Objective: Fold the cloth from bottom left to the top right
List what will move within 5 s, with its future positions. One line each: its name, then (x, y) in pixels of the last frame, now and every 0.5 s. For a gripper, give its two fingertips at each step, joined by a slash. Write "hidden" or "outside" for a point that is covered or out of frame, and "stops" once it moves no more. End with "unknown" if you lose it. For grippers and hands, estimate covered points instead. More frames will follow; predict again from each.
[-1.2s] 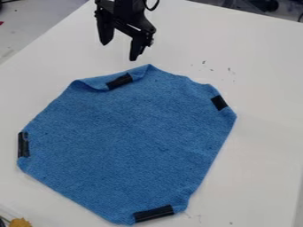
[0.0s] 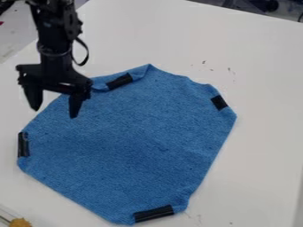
blue cloth with black tape: (126, 141) (126, 141) (126, 141) (126, 141) (126, 141) (126, 141) (120, 142) (119, 141) (129, 141) (138, 139) (140, 138)
black robot gripper: (36, 110)/(73, 118) (11, 136)/(48, 139) (4, 149)/(34, 149) (11, 152)/(22, 152) (7, 152)/(25, 151) (2, 149)/(33, 149) (7, 146)/(22, 147) (17, 127)/(24, 128) (54, 103)/(61, 104) (104, 102)/(110, 103) (116, 106)/(127, 106)

